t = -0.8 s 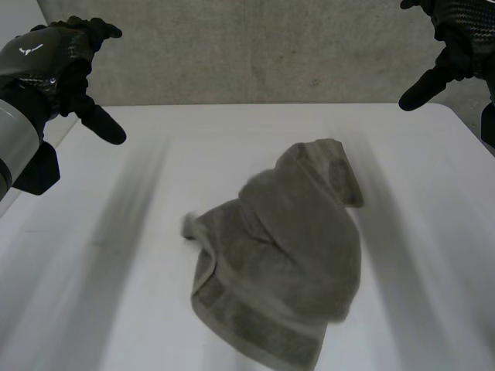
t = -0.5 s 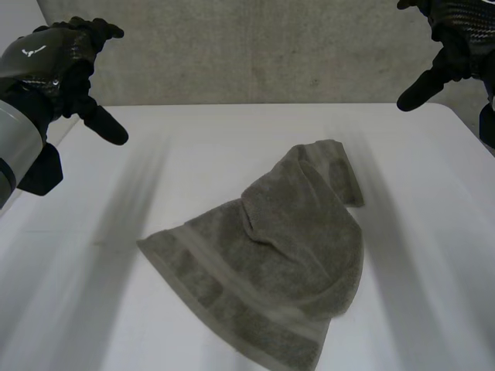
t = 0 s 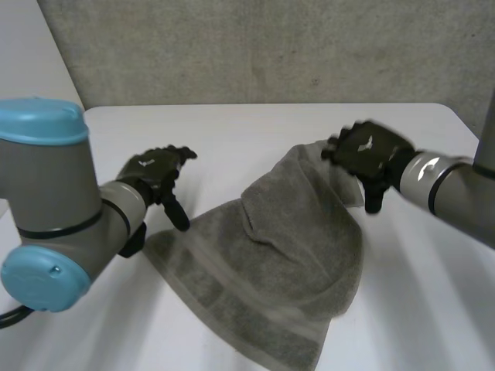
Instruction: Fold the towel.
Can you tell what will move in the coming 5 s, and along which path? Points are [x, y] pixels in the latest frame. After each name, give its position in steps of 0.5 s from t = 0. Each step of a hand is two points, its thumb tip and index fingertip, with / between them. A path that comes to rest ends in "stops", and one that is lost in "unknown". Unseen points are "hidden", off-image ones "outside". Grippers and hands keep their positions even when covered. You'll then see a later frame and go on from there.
gray towel: [274, 258] [272, 257] [267, 251] [262, 244] [261, 239] [238, 203] [209, 181] [194, 178] [190, 177] [237, 131] [268, 225]
left hand: [186, 227]/[196, 156] [199, 236]/[209, 162] [221, 241]/[225, 167] [243, 247]/[242, 171] [265, 265]/[258, 203] [215, 203]/[219, 160] [167, 122]/[174, 73] [145, 97]/[153, 41] [131, 98]/[140, 45] [118, 91]/[136, 45] [166, 191]/[183, 167]
right hand: [372, 210]/[323, 155] [348, 274]/[310, 240] [332, 250]/[304, 221] [316, 226]/[298, 202] [301, 220]/[290, 198] [327, 229]/[308, 177] [331, 239]/[311, 180] [305, 249]/[285, 193] [297, 213]/[285, 179] [422, 32]/[413, 12] [387, 187]/[371, 174]

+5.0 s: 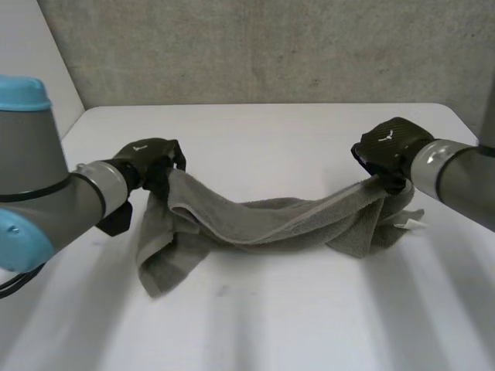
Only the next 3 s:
gray towel: [268, 225] [254, 70] [246, 124] [239, 177] [238, 203] [248, 190] [255, 179]
left hand: [166, 191]/[183, 167] [142, 77]/[154, 40] [154, 163]/[171, 118] [167, 249]/[188, 197] [169, 281]/[192, 230] [155, 235]/[175, 198] [145, 198]/[161, 172]
right hand: [387, 187]/[371, 174] [415, 60]/[401, 43] [403, 125]/[391, 107] [391, 189]/[380, 172] [389, 219]/[378, 202] [401, 199]/[388, 180] [410, 182]/[397, 162]

